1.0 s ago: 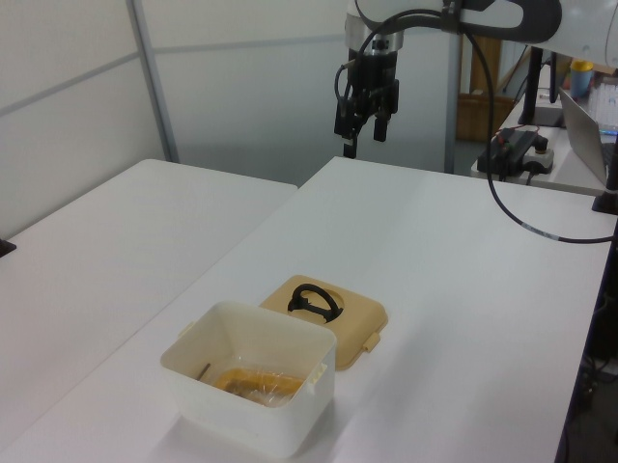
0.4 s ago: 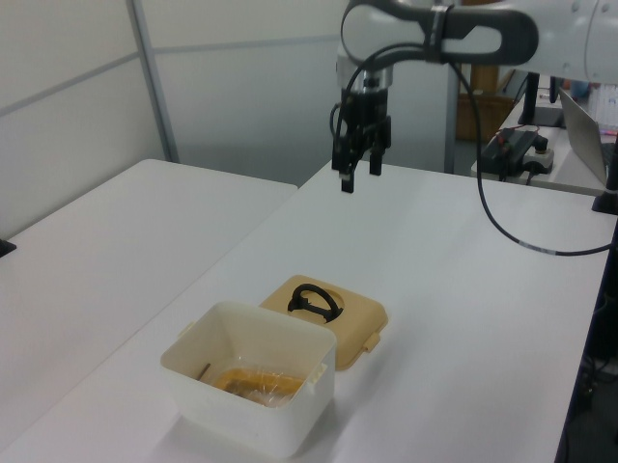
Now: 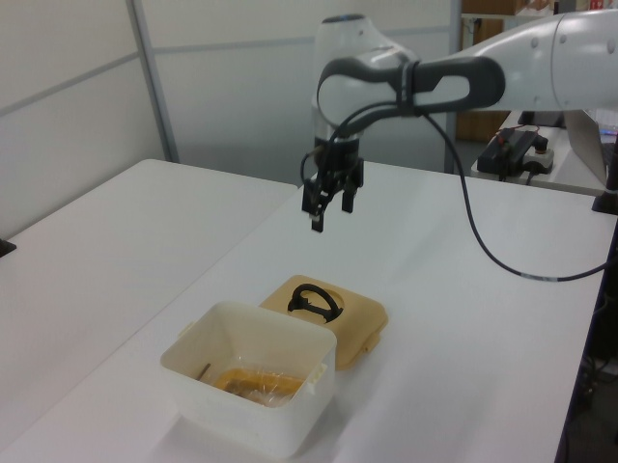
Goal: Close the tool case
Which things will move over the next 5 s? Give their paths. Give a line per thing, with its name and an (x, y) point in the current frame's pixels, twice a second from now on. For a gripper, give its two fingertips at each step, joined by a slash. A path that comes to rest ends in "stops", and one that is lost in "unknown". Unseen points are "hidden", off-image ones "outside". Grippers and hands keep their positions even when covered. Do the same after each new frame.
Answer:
tan tool case lid with black handle: (320, 317) (320, 317) (320, 317) (320, 317) (320, 317) (325, 300) (332, 253) (302, 267) (284, 292) (274, 317) (265, 337)
gripper: (347, 212)/(320, 230) (336, 239)/(306, 260) (337, 262)/(309, 286) (329, 282)/(306, 304) (321, 295)/(315, 301) (324, 278)/(320, 281) (333, 228)/(330, 231) (304, 240)/(300, 243) (285, 259)/(281, 262) (271, 282)/(267, 286) (264, 306)/(260, 311)

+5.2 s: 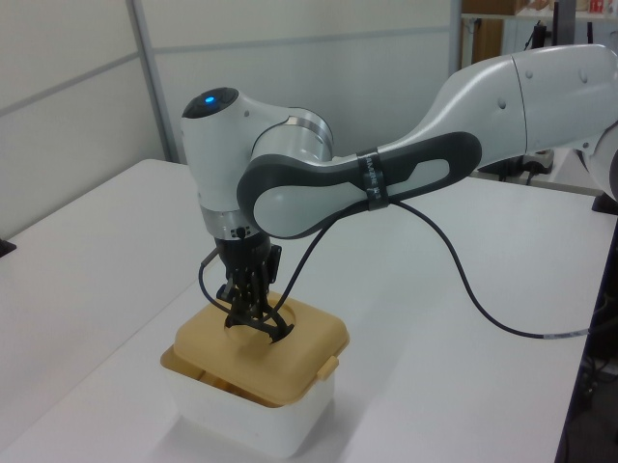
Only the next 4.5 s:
gripper: (262, 310)/(258, 314) (264, 311)/(252, 323) (278, 290)/(247, 324) (302, 241)/(273, 275) (338, 195)/(312, 224) (345, 188)/(319, 216) (351, 186)/(324, 211) stops

